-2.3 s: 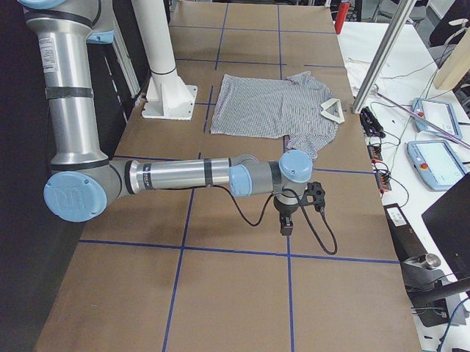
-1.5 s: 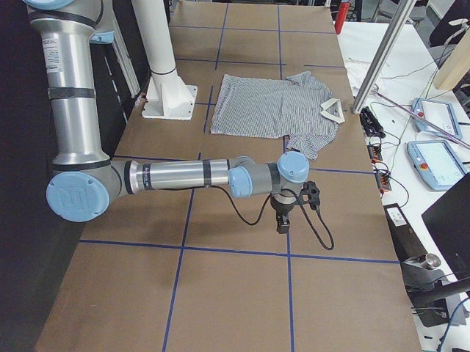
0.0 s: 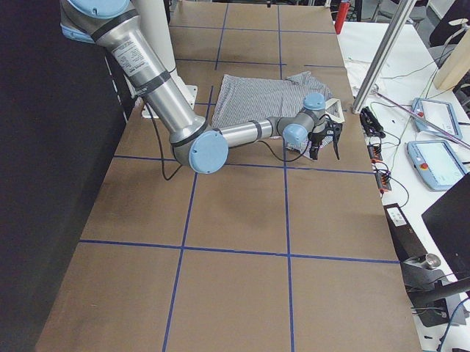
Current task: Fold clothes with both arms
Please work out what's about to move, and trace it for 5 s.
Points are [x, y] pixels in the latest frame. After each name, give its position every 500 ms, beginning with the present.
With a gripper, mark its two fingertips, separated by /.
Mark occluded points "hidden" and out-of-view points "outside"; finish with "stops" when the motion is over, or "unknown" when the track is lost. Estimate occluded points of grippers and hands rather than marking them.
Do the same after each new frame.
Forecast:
robot's left gripper: [273, 7]/[268, 10] [273, 8]/[268, 11] [273, 8]/[268, 11] [273, 8]/[268, 11] [273, 9]/[268, 12] [273, 10]/[268, 13] [274, 10]/[268, 13] [273, 10]/[268, 13] [276, 12]/[271, 15] [291, 30]/[290, 34] [301, 54]/[302, 60]
robot's right gripper: [319, 145]/[315, 159] [317, 150]/[313, 162] [316, 153]/[313, 163] [316, 155]/[314, 160] [313, 148]/[313, 148] [308, 128]/[308, 128] [316, 121]/[316, 121] [316, 119]/[316, 119] [318, 107]/[316, 116] [315, 101]/[311, 115] [298, 105]/[294, 121]

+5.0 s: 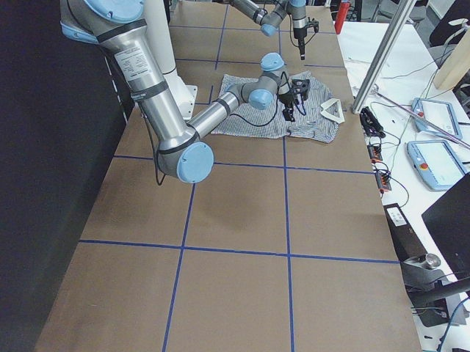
robot's left gripper: [301, 54]/[302, 60] [309, 66]/[309, 71] [310, 70]/[310, 74] [309, 71]/[309, 75] [308, 74]/[308, 76] [310, 74]/[310, 75] [304, 88]/[304, 88] [308, 90]/[308, 91] [307, 85]/[308, 88] [287, 74]/[287, 77] [276, 70]/[276, 73]
robot's right gripper: [298, 105]/[294, 121] [291, 106]/[287, 122] [290, 106]/[286, 122] [289, 106]/[286, 122] [289, 107]/[285, 123] [289, 107]/[285, 123] [289, 108]/[285, 123] [288, 109]/[284, 124] [282, 108]/[278, 123] [252, 106]/[246, 120] [225, 116]/[216, 127]

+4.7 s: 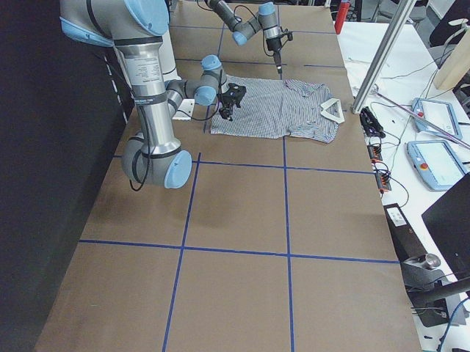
robot's left gripper: [280, 72]/[280, 74] [277, 69]/[277, 72] [277, 69]/[278, 71] [278, 69]/[278, 71] [263, 67]/[265, 69] [235, 72]/[237, 76] [227, 76]/[228, 79] [226, 77]/[227, 78] [224, 75]/[224, 75] [210, 69]/[210, 69] [223, 63]/[224, 63]
robot's right gripper: [238, 109]/[231, 121] [220, 122]/[211, 132] [217, 127]/[209, 135] [213, 131]/[213, 131] [212, 128]/[212, 128] [212, 127]/[211, 128] [212, 127]/[211, 127] [212, 127]/[211, 127] [211, 125]/[210, 126] [203, 124]/[202, 125] [225, 116]/[225, 116]

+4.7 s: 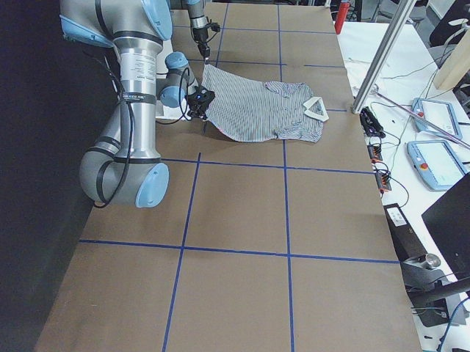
striped polo shirt: [264, 108] [275, 110] [283, 111] [286, 111] [290, 111] stops
robot's left gripper: [209, 66]/[209, 66] [241, 66]/[241, 66] [285, 66]/[285, 66] [301, 71]/[301, 71] [304, 75]/[304, 75] [305, 75]/[306, 77] [301, 71]/[302, 73] stops
robot's right gripper: [206, 119]/[206, 120] [244, 117]/[244, 117] [290, 125]/[290, 125] [313, 133]/[313, 133] [317, 134]/[317, 135] [318, 129]/[316, 132] [307, 127]/[303, 134] [298, 126]/[293, 135] [268, 133]/[262, 141] [265, 136]/[260, 143] [266, 138]/[262, 142]

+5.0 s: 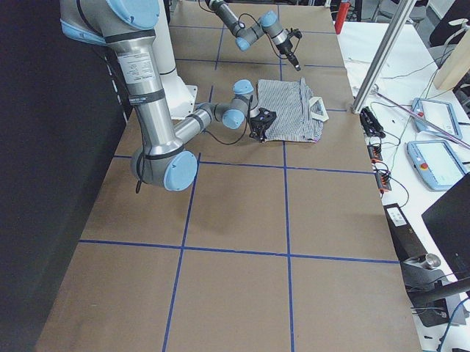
striped polo shirt: [291, 111] [269, 117] [247, 122] [231, 125] [231, 125] [231, 125] [232, 125] [234, 123] [237, 121] [258, 107] [263, 105]
robot's left gripper: [298, 70]/[299, 72] [298, 70]/[299, 72] [297, 70]/[299, 71] [282, 76]/[283, 77] [250, 86]/[252, 87] [241, 90]/[243, 93] [239, 91]/[241, 94] [240, 92]/[240, 92] [249, 85]/[250, 85] [284, 75]/[284, 75] [307, 80]/[307, 81]
robot's right gripper: [266, 138]/[262, 142] [257, 134]/[256, 134] [202, 120]/[202, 121] [188, 113]/[182, 119] [224, 110]/[212, 124] [239, 114]/[227, 128] [241, 115]/[229, 129] [241, 115]/[229, 130] [241, 116]/[229, 130] [246, 114]/[234, 128] [252, 108]/[240, 123]

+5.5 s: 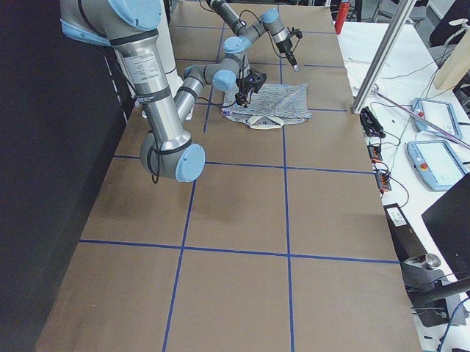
robot's left gripper: [297, 71]/[298, 73] [291, 65]/[292, 67] [290, 65]/[291, 67] [289, 66]/[290, 67] [289, 66]/[290, 67] [288, 66]/[290, 67] stops
robot's right gripper: [256, 95]/[246, 108] [242, 91]/[238, 103] [231, 98]/[232, 107] [227, 104]/[228, 113] [227, 113]/[229, 121] [226, 125]/[230, 134] [235, 109]/[239, 118] [239, 107]/[242, 116] [238, 106]/[242, 115] [235, 109]/[238, 118] [234, 114]/[238, 123]

